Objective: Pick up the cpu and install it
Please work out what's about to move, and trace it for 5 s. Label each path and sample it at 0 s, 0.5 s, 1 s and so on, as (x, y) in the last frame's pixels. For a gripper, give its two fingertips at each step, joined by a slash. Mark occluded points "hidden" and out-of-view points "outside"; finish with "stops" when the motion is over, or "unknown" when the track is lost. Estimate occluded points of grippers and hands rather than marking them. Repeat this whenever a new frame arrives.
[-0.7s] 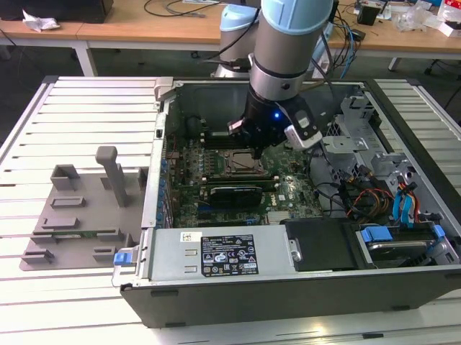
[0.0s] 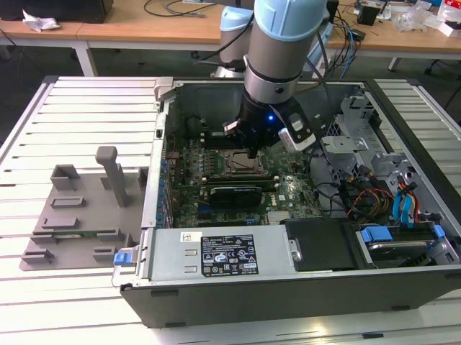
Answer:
gripper: (251, 160)/(251, 160) (251, 162)/(250, 162) (250, 163)/(250, 163) (250, 164)/(250, 164) (251, 165)/(251, 165) (255, 166)/(255, 166) (256, 172)/(256, 172) (248, 173)/(247, 173) (236, 176)/(236, 176) (227, 177)/(227, 177) (222, 178)/(222, 178)

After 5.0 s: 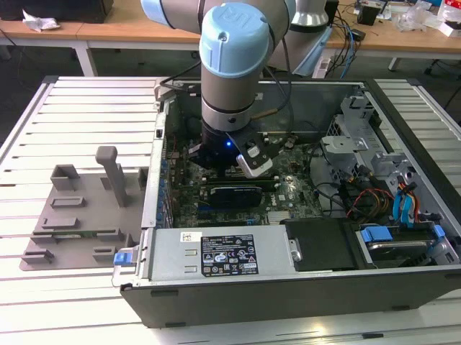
gripper: (222, 178)/(222, 178) (221, 176)/(221, 176) (221, 176)/(221, 176) (224, 176)/(224, 176) (231, 176)/(231, 176) (240, 175)/(239, 175) (242, 173)/(242, 173) (245, 171)/(244, 171) (245, 165)/(245, 165) (245, 159)/(245, 159) (245, 155)/(245, 155)

